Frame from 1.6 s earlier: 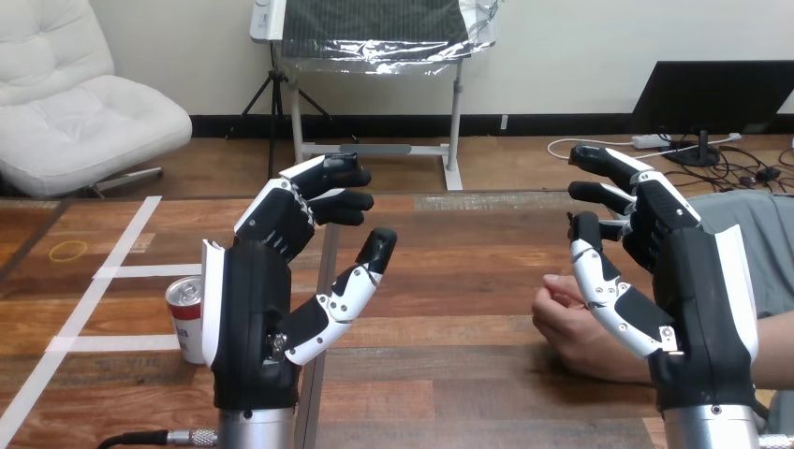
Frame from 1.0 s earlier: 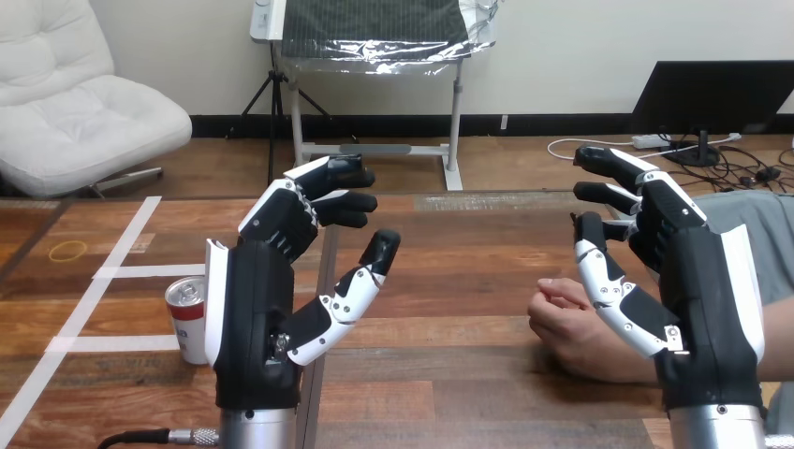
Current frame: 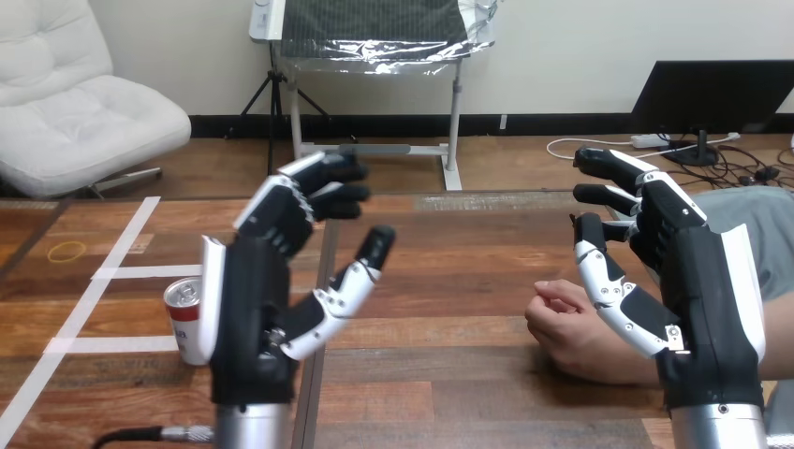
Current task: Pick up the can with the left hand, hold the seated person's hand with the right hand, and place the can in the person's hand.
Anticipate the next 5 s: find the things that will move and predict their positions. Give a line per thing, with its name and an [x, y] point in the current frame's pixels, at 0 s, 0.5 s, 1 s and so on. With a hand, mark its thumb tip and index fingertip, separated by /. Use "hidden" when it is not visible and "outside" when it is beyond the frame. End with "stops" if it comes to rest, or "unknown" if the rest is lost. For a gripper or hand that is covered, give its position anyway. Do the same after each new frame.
left robot hand: [386, 228]/[355, 158] [339, 230]/[298, 137] [290, 241]/[244, 128] [241, 282]/[214, 163] [228, 304]/[217, 191] [215, 326]/[221, 218] [216, 342]/[232, 240] [229, 348]/[246, 254] [238, 350]/[255, 264] [232, 347]/[248, 267] [224, 343]/[243, 263]
right robot hand: [586, 215]/[574, 156] [584, 216]/[574, 159] [582, 218]/[573, 162] [583, 220]/[573, 165] [580, 223]/[569, 169] [577, 226]/[566, 173] [576, 228]/[564, 176] [575, 229]/[561, 180] stops
human hand: [537, 298]/[536, 284] [541, 298]/[540, 285] [545, 298]/[545, 286] [553, 302]/[553, 289] stops

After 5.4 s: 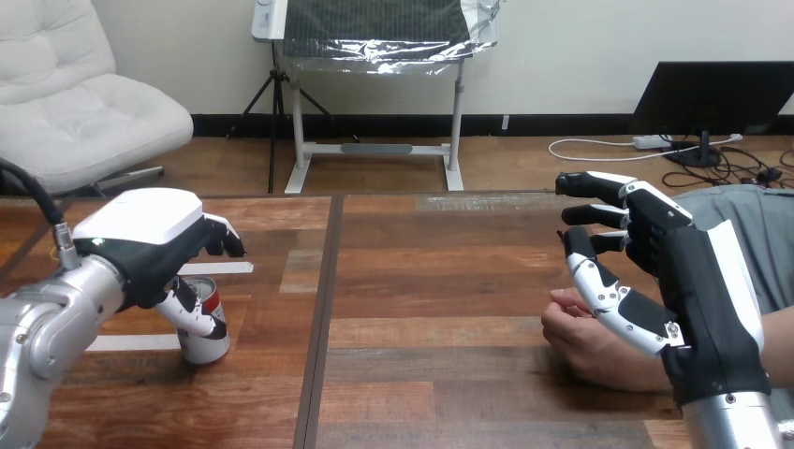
left robot hand: [223, 334]/[241, 254] [220, 330]/[237, 251] [217, 332]/[233, 252] [206, 340]/[224, 260] [201, 345]/[218, 265] [202, 347]/[218, 268] [206, 348]/[223, 269] [205, 350]/[220, 272] [204, 353]/[218, 276] [201, 358]/[215, 282] [197, 362]/[210, 286]
right robot hand: [573, 228]/[556, 184] [572, 227]/[555, 185] [572, 221]/[553, 179] [571, 222]/[552, 182] [570, 223]/[550, 185] [568, 226]/[548, 189] [564, 230]/[545, 194] stops

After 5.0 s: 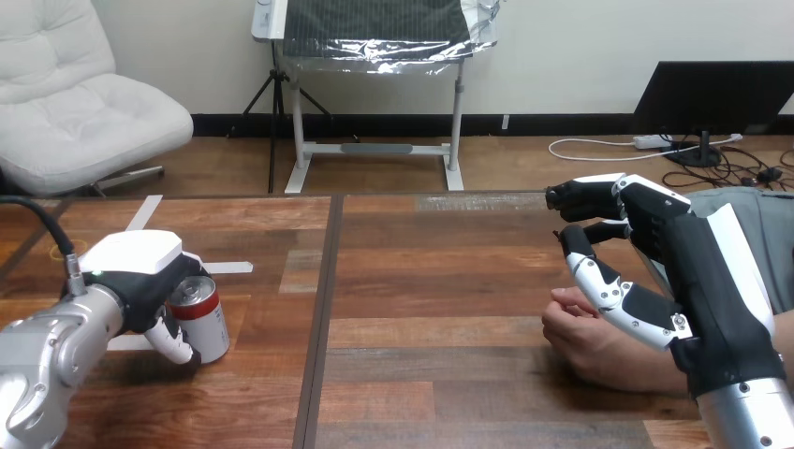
red and white can: [198, 320] [198, 320] [198, 320] [198, 320] [194, 329] [167, 345] [152, 348] stops
left robot hand: [197, 362]/[210, 287] [196, 361]/[210, 287] [200, 358]/[213, 287] [209, 355]/[220, 290] [223, 342]/[223, 289] [220, 344]/[215, 297] [210, 352]/[205, 307] [208, 353]/[203, 309] [211, 349]/[205, 305] [216, 343]/[210, 298] [225, 339]/[222, 289]

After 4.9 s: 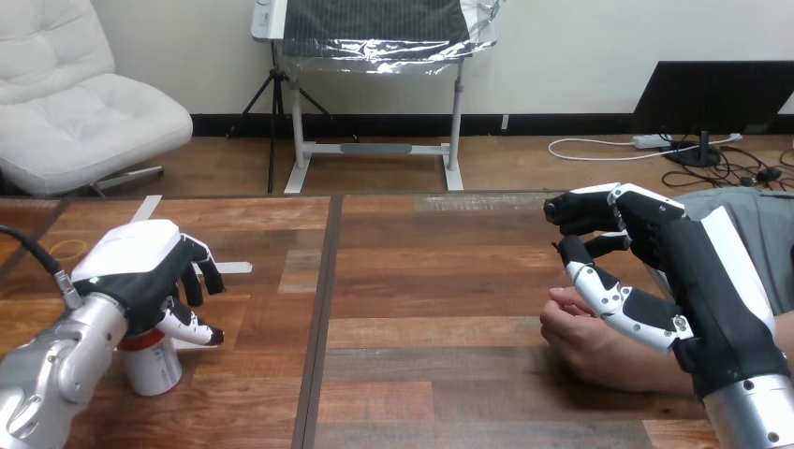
left robot hand: [222, 339]/[218, 293] [233, 333]/[231, 274] [244, 298]/[240, 227] [252, 257]/[237, 174] [251, 232]/[222, 148] [242, 222]/[196, 138] [225, 235]/[167, 162] [208, 249]/[137, 186] [202, 277]/[123, 226] [204, 301]/[119, 259] [209, 305]/[116, 268]

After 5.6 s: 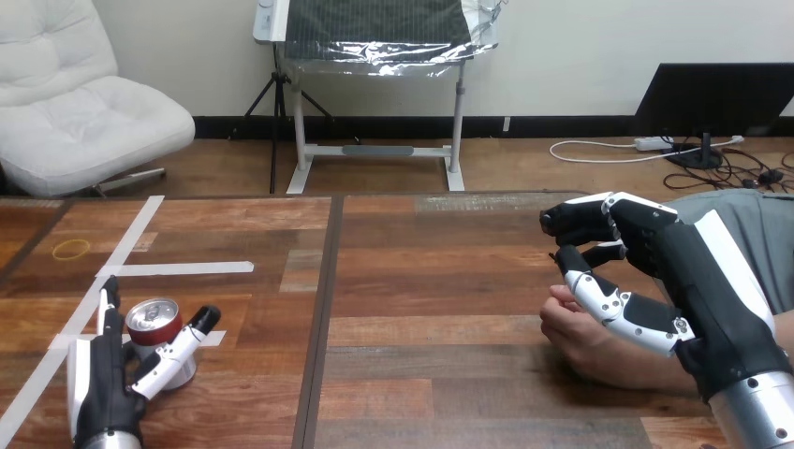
red and white can: [161, 344] [161, 344] [161, 344] [161, 344] [161, 344] [162, 341] [166, 338] [170, 337] [186, 336] [212, 337] [237, 337]
left robot hand: [215, 310]/[113, 278] [207, 306]/[115, 277] [200, 301]/[118, 277] [192, 296]/[120, 277] [195, 298]/[124, 275] [203, 304]/[127, 273] [214, 303]/[137, 271] [226, 300]/[149, 268] [245, 300]/[172, 267] [268, 303]/[201, 267] [292, 306]/[231, 267]

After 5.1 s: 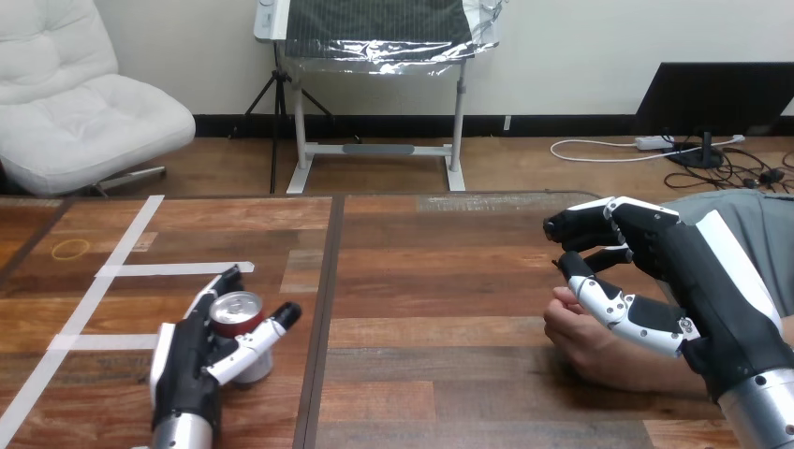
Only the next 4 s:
red and white can: [242, 337] [254, 337] [260, 337] [262, 337] stops
left robot hand: [296, 306]/[237, 267] [310, 310]/[252, 268] [316, 312]/[259, 268] [320, 316]/[260, 268] [323, 324]/[258, 266] [309, 338]/[253, 266] [285, 355]/[246, 269] [287, 350]/[262, 262] [282, 352]/[272, 264]

